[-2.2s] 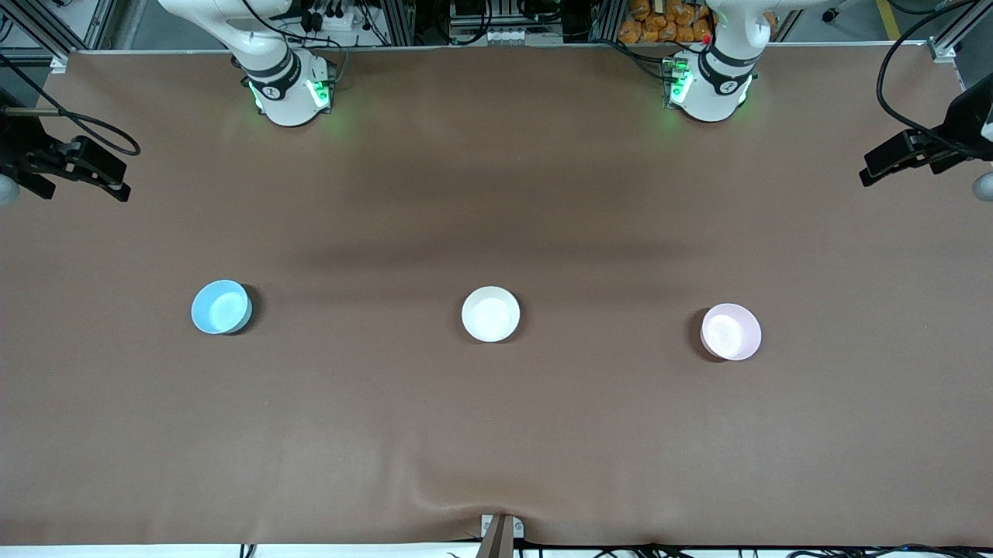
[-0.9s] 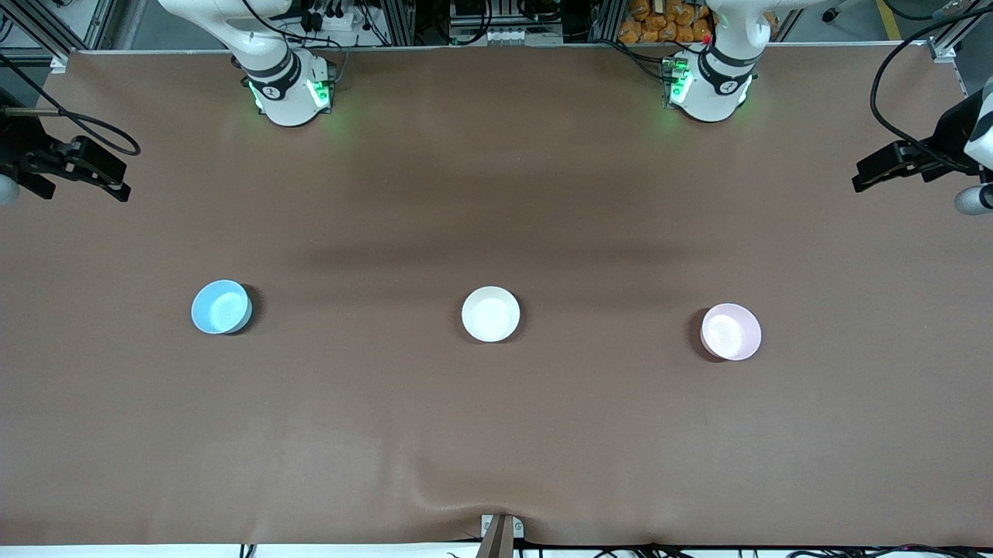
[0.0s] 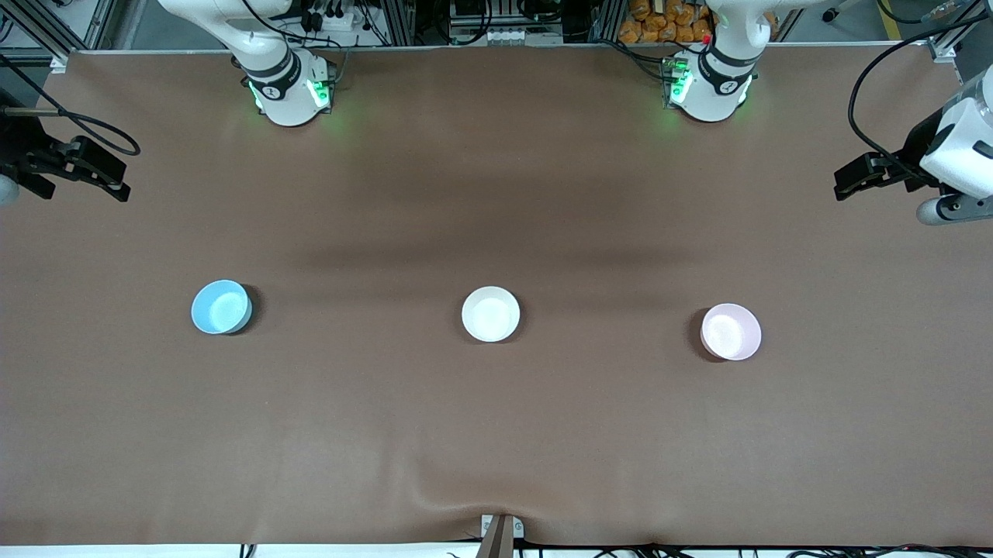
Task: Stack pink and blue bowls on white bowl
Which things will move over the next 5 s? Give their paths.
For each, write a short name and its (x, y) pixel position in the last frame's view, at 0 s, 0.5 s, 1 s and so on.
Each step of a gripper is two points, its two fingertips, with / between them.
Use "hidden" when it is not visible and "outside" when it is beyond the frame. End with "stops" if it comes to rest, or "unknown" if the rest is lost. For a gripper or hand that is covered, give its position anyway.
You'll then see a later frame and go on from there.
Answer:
pink bowl: (731, 332) (731, 332) (731, 332) (731, 332) (731, 332) (731, 332) (730, 332) (723, 332) (707, 338) (665, 337) (610, 334)
robot's left gripper: (840, 195)/(904, 186) (836, 206)/(899, 198) (821, 259)/(878, 254) (814, 320)/(861, 315) (790, 347)/(834, 342) (754, 347)/(793, 344) (745, 342)/(765, 341) (745, 337)/(750, 337) (742, 341)/(743, 341) (696, 339)/(697, 339) (647, 334)/(648, 334)

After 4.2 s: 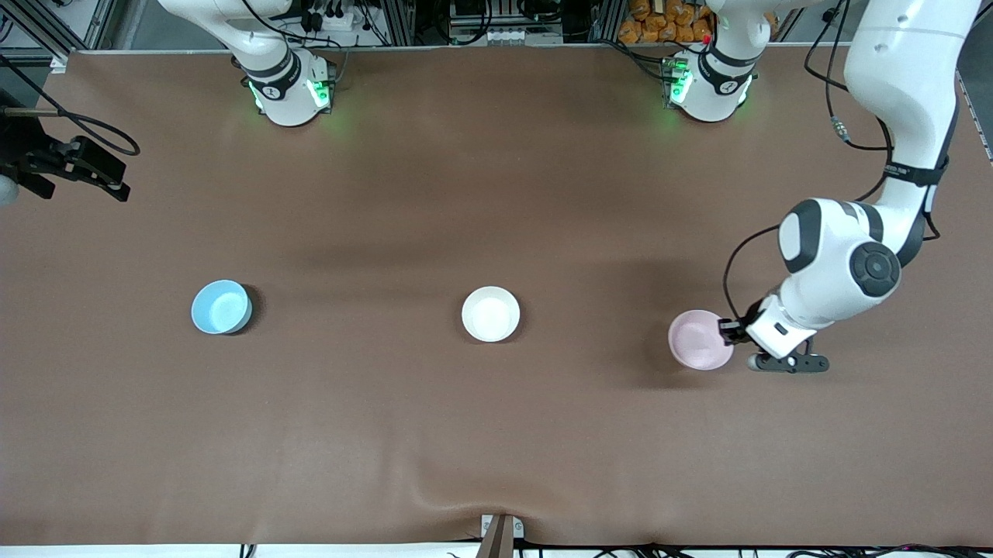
pink bowl: (701, 339) (646, 336) (590, 332) (535, 329) (499, 306) (486, 307) stops
robot's left gripper: (727, 341)/(728, 341) (681, 338)/(682, 338) (625, 332)/(626, 332) (562, 323)/(563, 323) (524, 302)/(525, 302) (510, 303)/(511, 303) (510, 303)/(511, 303) (511, 311)/(537, 309) (615, 303)/(665, 290) (786, 265)/(843, 254) (830, 221)/(887, 211)
robot's right gripper: (55, 193)/(125, 195) (55, 193)/(125, 195) (55, 193)/(124, 195) (55, 193)/(124, 195) (55, 193)/(124, 195) (55, 193)/(124, 195) (55, 193)/(124, 195) (55, 193)/(124, 195) (44, 206)/(111, 211) (50, 239)/(108, 244) (108, 285)/(156, 285)

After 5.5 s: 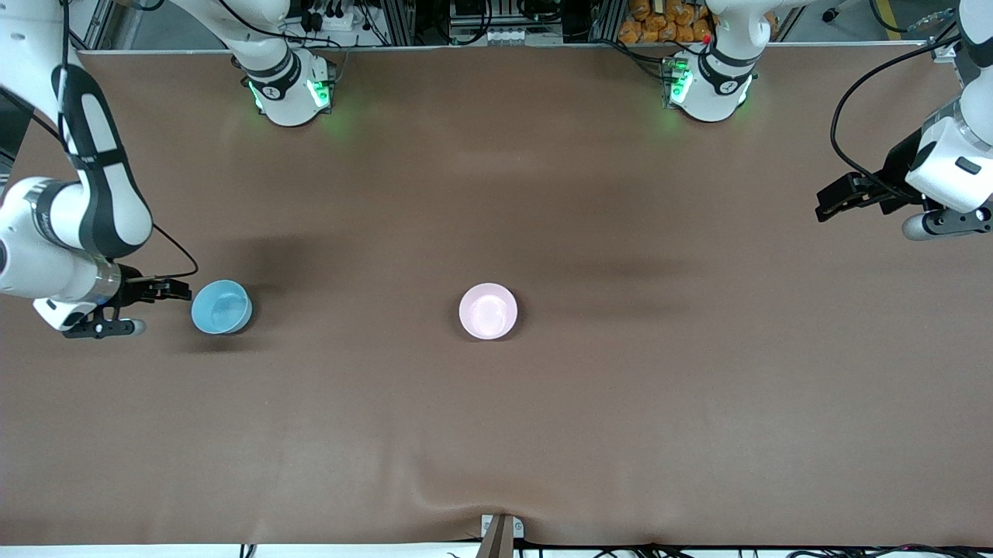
blue bowl: (222, 307) (222, 307) (222, 307) (222, 307) (231, 308) (328, 311) (420, 320) (471, 325) (481, 318) stops
robot's right gripper: (151, 298)/(187, 295) (176, 302)/(197, 301) (187, 306)/(200, 306) (193, 307)/(194, 307) (203, 306)/(204, 306) (301, 300)/(301, 301) (395, 303)/(396, 304) (447, 311)/(448, 311) (465, 299)/(466, 299) stops

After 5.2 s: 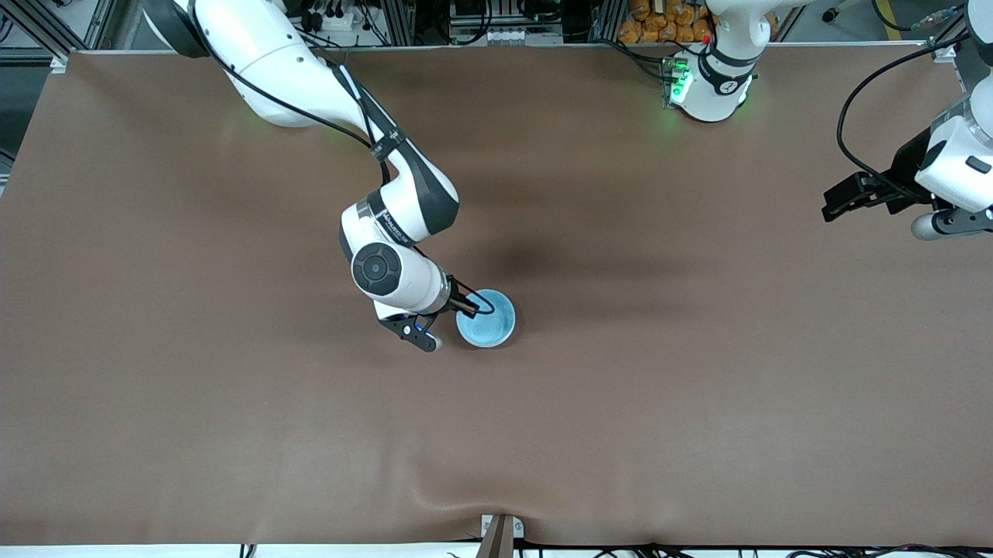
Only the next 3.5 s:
robot's left gripper: (827, 217)/(886, 209) (828, 216)/(886, 209) (835, 204)/(896, 197) (835, 195)/(897, 190) stops
robot's right gripper: (455, 298)/(469, 306) (403, 292)/(441, 315) (282, 311)/(323, 335) (162, 272)/(216, 289) (91, 224)/(150, 240) (110, 187)/(168, 200) (112, 200)/(172, 208) (90, 200)/(153, 209)

